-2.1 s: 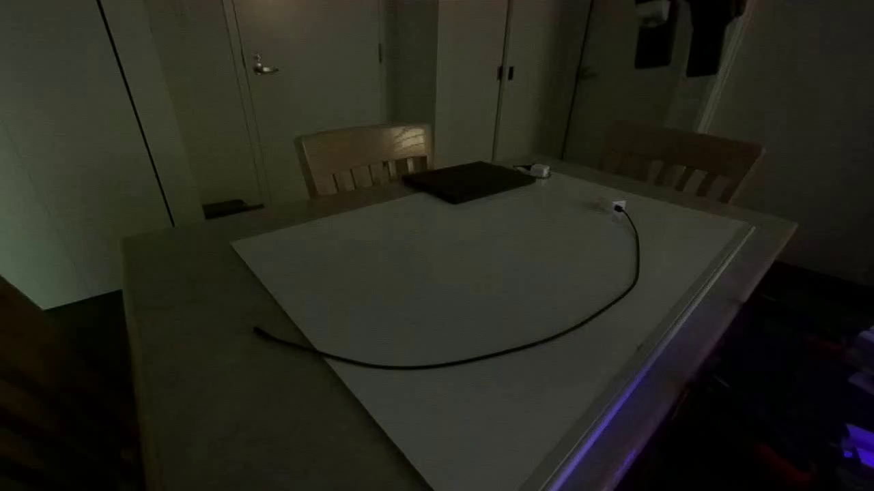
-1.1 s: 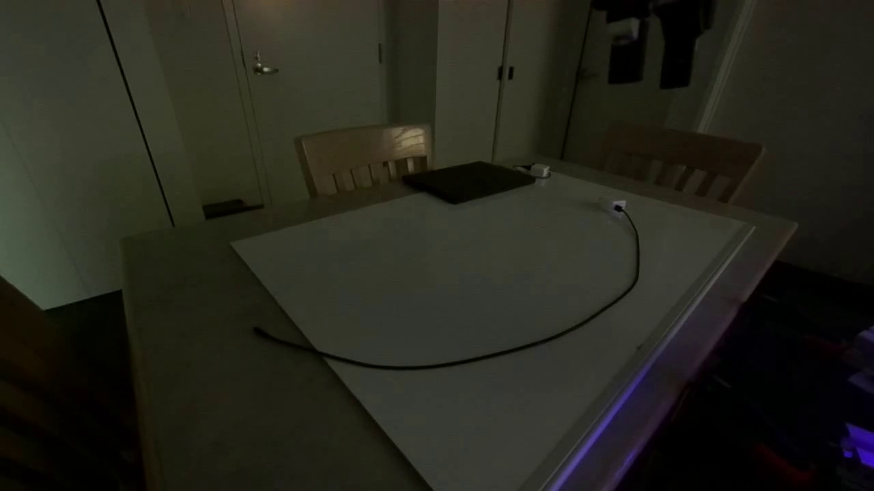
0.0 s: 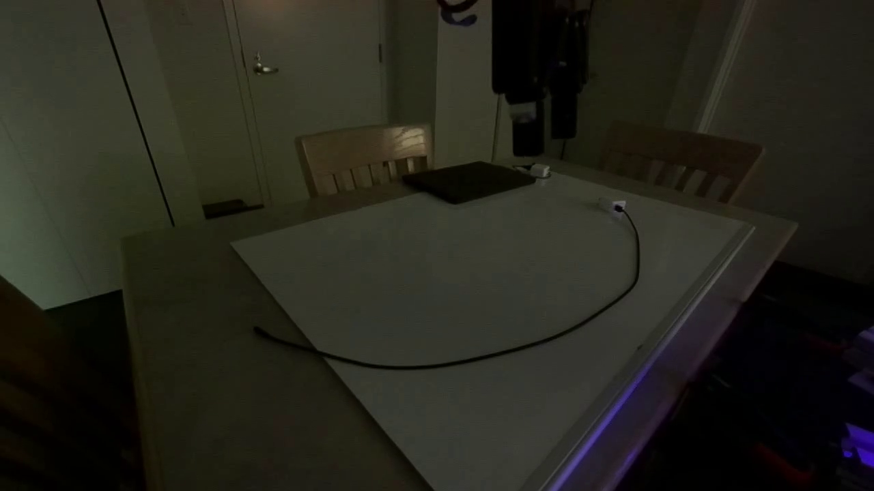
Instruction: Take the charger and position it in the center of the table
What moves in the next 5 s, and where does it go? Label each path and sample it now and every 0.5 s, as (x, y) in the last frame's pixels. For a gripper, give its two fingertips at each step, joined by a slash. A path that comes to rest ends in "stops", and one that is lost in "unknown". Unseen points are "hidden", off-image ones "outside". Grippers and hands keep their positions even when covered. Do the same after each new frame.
gripper: (560, 134)/(530, 149) (514, 166)/(487, 189) (468, 177)/(438, 199) (458, 167)/(427, 184) (444, 176)/(411, 197) (388, 204)/(355, 236) (372, 215)/(335, 248) (366, 230)/(306, 267) (349, 253)/(277, 290) (337, 282)/(266, 321) (321, 300)/(256, 342)

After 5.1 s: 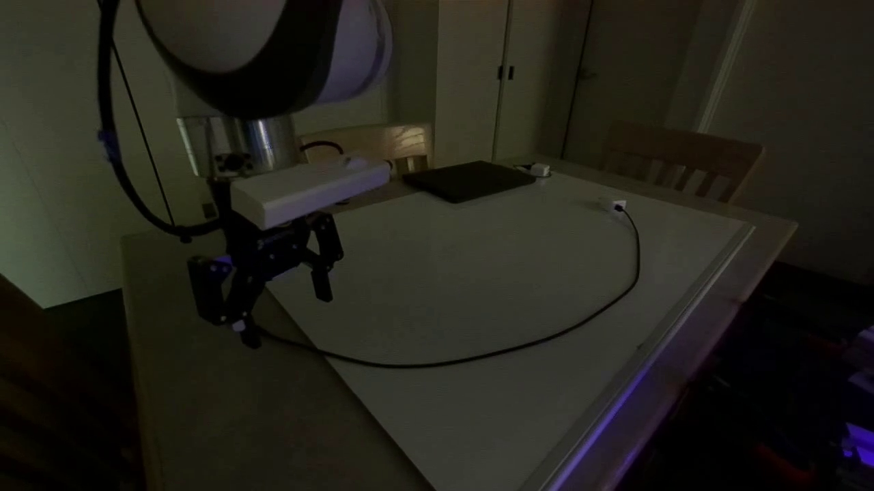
gripper: (321, 301)/(257, 343) (307, 313)/(239, 360) (281, 339)/(208, 395) (269, 349)/(195, 405) (262, 330)/(188, 382) (274, 309)/(211, 356) (275, 297)/(217, 338) (272, 309)/(209, 348) (278, 321)/(216, 362) (274, 325)/(227, 356) (260, 334)/(248, 342)

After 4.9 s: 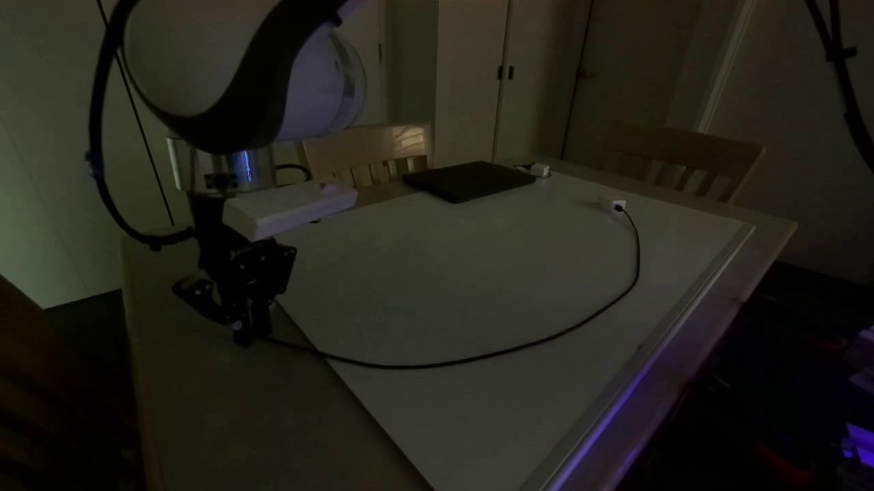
black charging cable: (505, 351) (501, 353) (501, 349) (501, 349) (501, 345) (503, 340) (507, 346) (510, 340) (517, 338) (524, 337) (525, 333)
gripper: (262, 332)/(245, 343) (250, 344)/(246, 346) (245, 320)/(241, 323) (255, 297)/(250, 300) (265, 291)/(260, 292) (316, 257)/(312, 258) (355, 256)/(351, 256) (376, 246)/(373, 246) (431, 240)/(429, 240) (474, 244)/(472, 242) (471, 242)/(469, 240)

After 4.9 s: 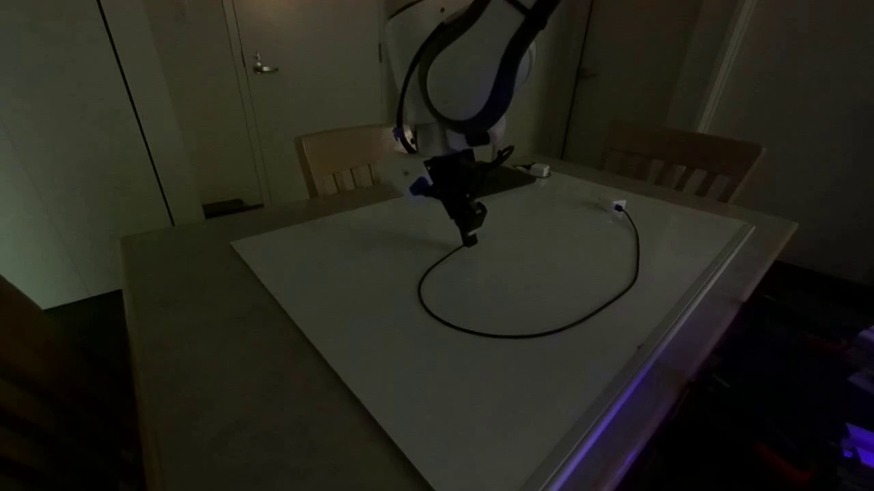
black charging cable: (524, 337) (526, 322) (535, 311) (538, 310) (539, 308) (537, 306) (528, 309) (530, 308) (537, 303) stops
gripper: (470, 244)/(469, 242) (478, 236)/(477, 234) (517, 230)/(517, 228) (555, 242)/(556, 240) (554, 234)/(555, 233) (552, 243)/(554, 242) (514, 239)/(515, 239) (521, 238)/(523, 238) (563, 249)/(565, 250) (579, 262)/(583, 262) (567, 262)/(589, 260)

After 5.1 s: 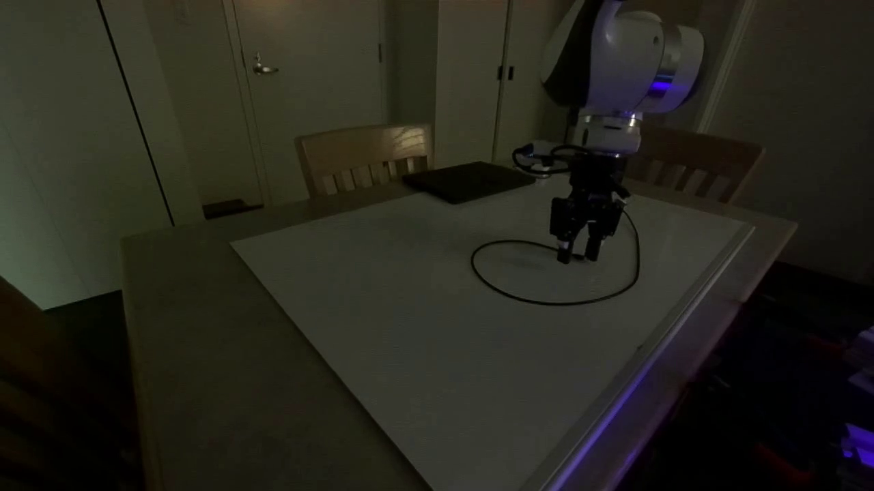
gripper: (567, 261)/(591, 258) (580, 241)/(608, 232) (593, 212)/(622, 202) (592, 211)/(621, 200) (603, 201)/(637, 191) (598, 180)/(632, 173) (612, 182)/(645, 174) (617, 185)/(650, 176) (625, 189)/(658, 182) (627, 191)/(658, 191) (622, 195)/(651, 195)

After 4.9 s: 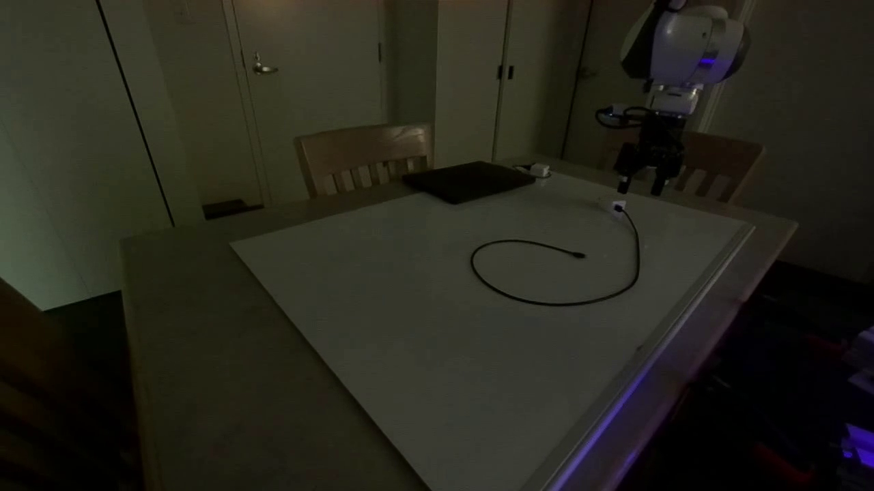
gripper: (625, 194)/(655, 194) (608, 198)/(635, 196) (606, 194)/(633, 192) (602, 193)/(630, 190) (596, 193)/(625, 190) (601, 188)/(631, 186) (608, 200)/(639, 197) (617, 215)/(647, 211) (616, 216)/(645, 212) (609, 214)/(637, 208) (606, 213)/(633, 208)

